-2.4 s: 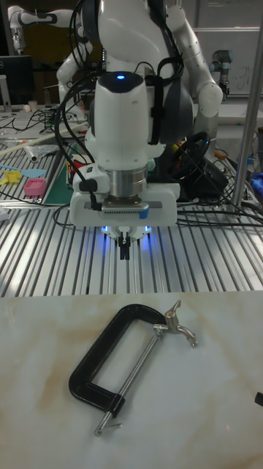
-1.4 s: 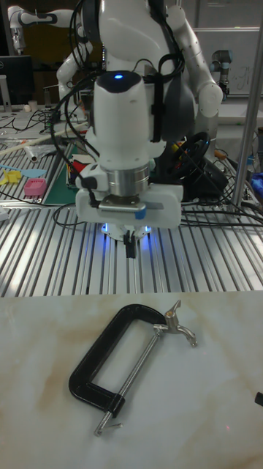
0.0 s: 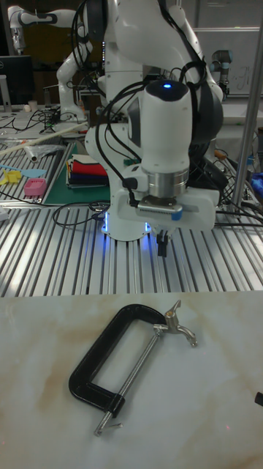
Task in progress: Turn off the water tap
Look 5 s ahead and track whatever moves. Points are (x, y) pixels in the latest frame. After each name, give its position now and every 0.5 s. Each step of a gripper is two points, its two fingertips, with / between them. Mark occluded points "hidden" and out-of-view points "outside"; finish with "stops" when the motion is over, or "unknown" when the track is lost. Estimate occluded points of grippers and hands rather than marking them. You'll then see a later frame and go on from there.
robot gripper with black fingers: (160, 256)/(164, 256) (160, 256)/(164, 256) (160, 256)/(164, 256) (162, 262)/(167, 262) (166, 269)/(170, 270) (168, 278)/(172, 279) (169, 288)/(173, 289) (169, 293)/(173, 294) (169, 299)/(173, 299) (170, 302)/(174, 303) (170, 305)/(175, 306)

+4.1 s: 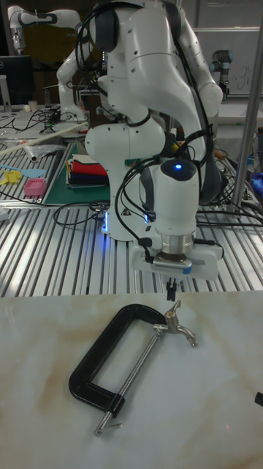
silver metal water tap: (175, 325) (176, 325) (176, 326) (176, 326) (176, 326) (176, 326) (177, 327) (181, 332) (182, 335) stops
robot gripper with black fingers: (169, 300)/(173, 300) (170, 303)/(174, 303) (171, 305)/(175, 306) (170, 306)/(174, 306) (168, 304)/(172, 305) (168, 305)/(172, 306) (177, 305)/(181, 306) (182, 310)/(186, 312) (185, 312)/(189, 314) (187, 312)/(192, 314) (189, 312)/(194, 313)

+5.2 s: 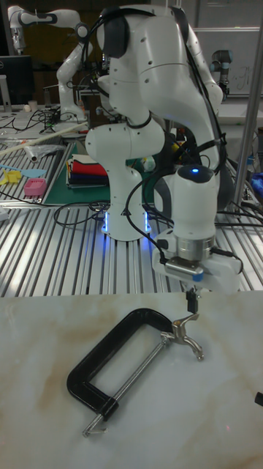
robot gripper with black fingers: (190, 312)/(194, 313) (192, 315)/(197, 317) (194, 318)/(198, 320) (194, 320)/(199, 322) (194, 322)/(199, 324) (194, 324)/(200, 326) (197, 323)/(202, 325) (198, 324)/(203, 326) (198, 326)/(203, 328) (197, 328)/(202, 330) (196, 322)/(201, 324)

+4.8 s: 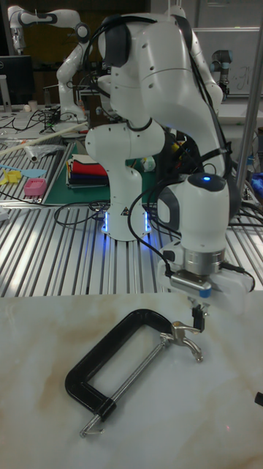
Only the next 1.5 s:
robot gripper with black fingers: (196, 330)/(201, 332) (197, 312)/(202, 313) (198, 293)/(203, 295) (191, 269)/(196, 270)

